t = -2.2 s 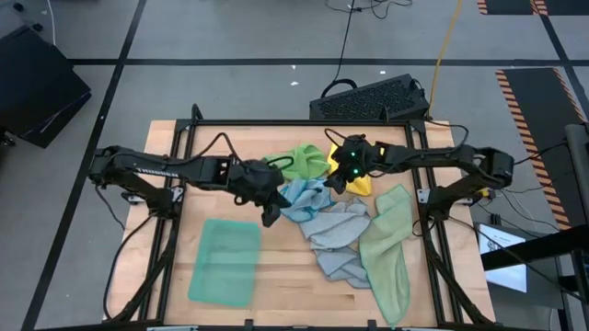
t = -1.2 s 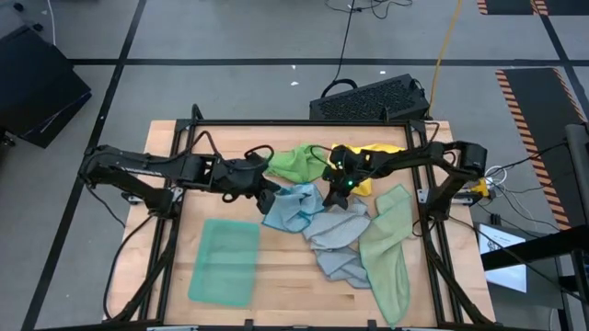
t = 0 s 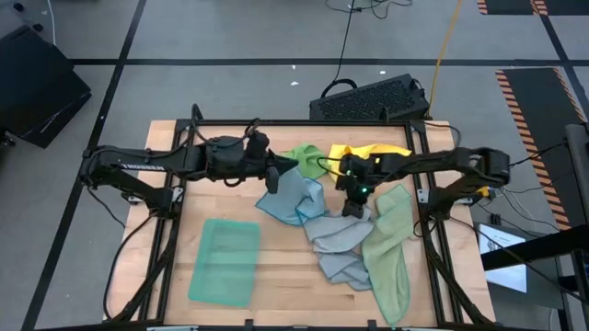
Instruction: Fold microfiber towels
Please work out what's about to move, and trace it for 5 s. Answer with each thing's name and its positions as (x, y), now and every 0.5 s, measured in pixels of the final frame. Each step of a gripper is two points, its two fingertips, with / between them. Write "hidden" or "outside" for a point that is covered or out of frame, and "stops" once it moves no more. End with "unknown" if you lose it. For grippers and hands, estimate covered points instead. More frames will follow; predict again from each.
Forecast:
light blue microfiber towel: (292, 199) (294, 207) (298, 209) (296, 211) stops
robot's left gripper: (299, 162)/(299, 162) (302, 202)/(302, 202) (293, 233)/(294, 233) (285, 243)/(285, 243) (269, 249)/(269, 249) (266, 247)/(266, 247) (267, 242)/(268, 242) stops
robot's right gripper: (343, 216)/(343, 212) (341, 197)/(343, 191) (323, 198)/(323, 191) (292, 190)/(291, 179) (299, 192)/(294, 182) (295, 194)/(293, 184) (289, 188)/(289, 187) (292, 191)/(292, 185) (285, 191)/(286, 189) (290, 192)/(290, 191) (288, 189)/(285, 180)

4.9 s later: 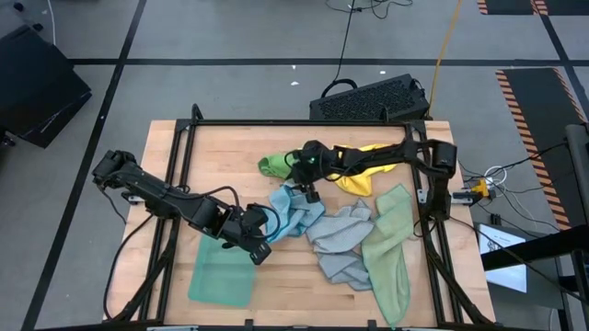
light blue microfiber towel: (293, 211) (293, 211) (296, 210) (298, 207) (299, 204) (300, 196) (299, 182) (298, 173) stops
robot's left gripper: (265, 239)/(265, 239) (265, 239)/(265, 240) (273, 229)/(273, 230) (291, 215)/(291, 216) (273, 169)/(273, 169) (269, 131)/(269, 131) (265, 121)/(265, 121) (268, 125)/(268, 125) (270, 130)/(270, 130) stops
robot's right gripper: (288, 188)/(286, 179) (284, 190)/(283, 186) (311, 183)/(311, 183) (354, 209)/(354, 209) (364, 219)/(364, 219) (346, 170)/(346, 170) (341, 146)/(341, 145) (345, 159)/(348, 157) (348, 164)/(352, 162) (346, 149)/(351, 148) (342, 135)/(350, 137)

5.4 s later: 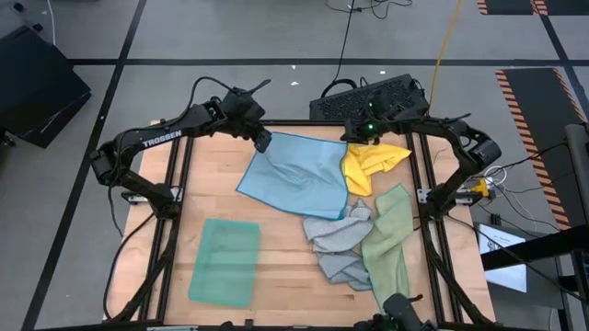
light blue microfiber towel: (298, 176) (298, 177) (297, 177) (297, 177) (297, 176) (298, 172) (298, 171) (298, 167) (295, 156) (291, 150) (293, 149)
robot's left gripper: (271, 134)/(271, 134) (265, 140)/(265, 140) (265, 140)/(265, 140) (265, 140)/(266, 140) (266, 140)/(266, 140) (264, 134)/(264, 134) (268, 141)/(268, 141) (268, 132)/(268, 132) (253, 105)/(253, 105) (248, 109)/(248, 109) (252, 102)/(252, 102)
robot's right gripper: (340, 139)/(346, 142) (342, 144)/(349, 146) (338, 149)/(345, 150) (337, 144)/(343, 145) (340, 143)/(340, 143) (345, 132)/(345, 132) (343, 126)/(343, 126) (348, 128)/(348, 128) (339, 113)/(339, 113) (340, 107)/(340, 107) (336, 115)/(336, 115)

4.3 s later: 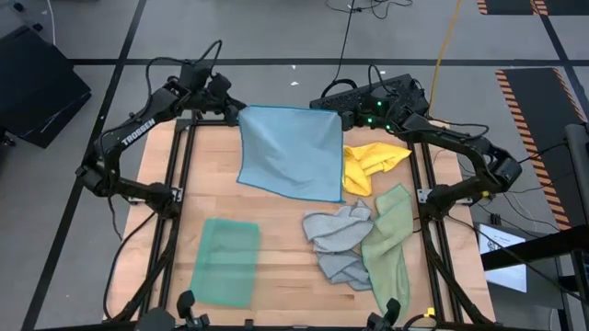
light blue microfiber towel: (291, 152) (291, 148) (295, 151) (295, 153) (295, 158) (293, 168) (292, 178) (289, 173) (287, 167) stops
robot's left gripper: (246, 106)/(246, 106) (254, 96)/(254, 96) (253, 107)/(253, 107) (253, 111)/(253, 111) (256, 121)/(256, 121) (252, 153)/(252, 154) (250, 171)/(250, 171) (246, 134)/(246, 135) (251, 128)/(251, 129) (248, 115)/(248, 115) (249, 132)/(249, 132)
robot's right gripper: (338, 112)/(338, 112) (336, 111)/(336, 111) (342, 107)/(342, 107) (345, 102)/(345, 102) (340, 124)/(340, 124) (340, 152)/(340, 152) (338, 165)/(338, 165) (345, 134)/(345, 134) (332, 127)/(332, 127) (328, 111)/(328, 111) (325, 126)/(325, 126)

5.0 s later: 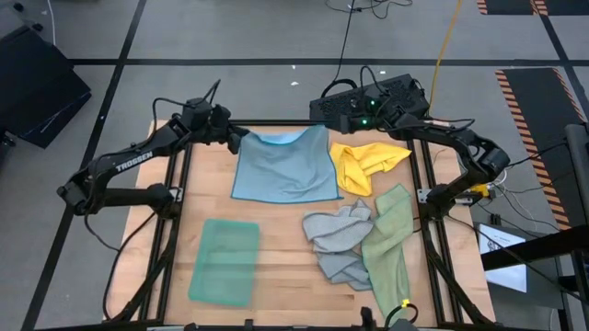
robot's left gripper: (249, 132)/(249, 132) (245, 128)/(246, 128) (249, 113)/(249, 113) (249, 118)/(249, 118) (246, 155)/(246, 155) (240, 172)/(240, 172) (239, 179)/(239, 179) (244, 172)/(244, 172) (245, 119)/(245, 119) (243, 145)/(243, 145) (243, 119)/(243, 119)
robot's right gripper: (325, 126)/(325, 126) (324, 126)/(324, 126) (334, 108)/(334, 108) (334, 113)/(334, 113) (338, 149)/(338, 149) (340, 178)/(340, 178) (338, 188)/(338, 188) (334, 179)/(334, 179) (339, 136)/(339, 136) (335, 146)/(336, 146) (341, 129)/(341, 129)

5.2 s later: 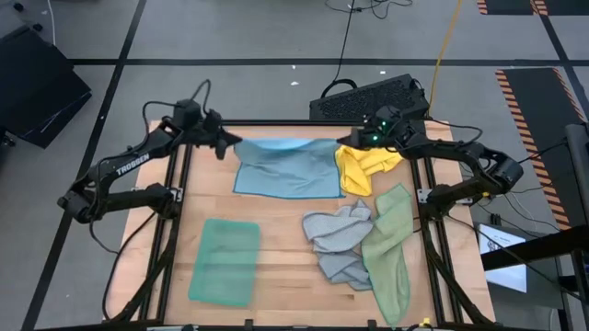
light blue microfiber towel: (287, 167) (288, 173) (288, 175) (288, 175) (288, 175) (288, 175) (288, 175) (288, 174) (287, 169) (288, 154) (283, 161)
robot's left gripper: (243, 141)/(243, 141) (241, 164)/(241, 164) (240, 177)/(240, 177) (244, 171)/(244, 171) (244, 171)/(244, 171) (244, 171)/(244, 171) (245, 171)/(245, 171) (253, 152)/(253, 152) (248, 127)/(249, 127) (243, 116)/(243, 116) (232, 145)/(232, 145)
robot's right gripper: (336, 141)/(336, 141) (335, 169)/(335, 169) (338, 181)/(338, 181) (338, 181)/(338, 181) (338, 181)/(338, 181) (338, 178)/(338, 178) (338, 180)/(338, 180) (334, 161)/(334, 161) (337, 136)/(337, 136) (338, 122)/(338, 122) (340, 138)/(340, 138)

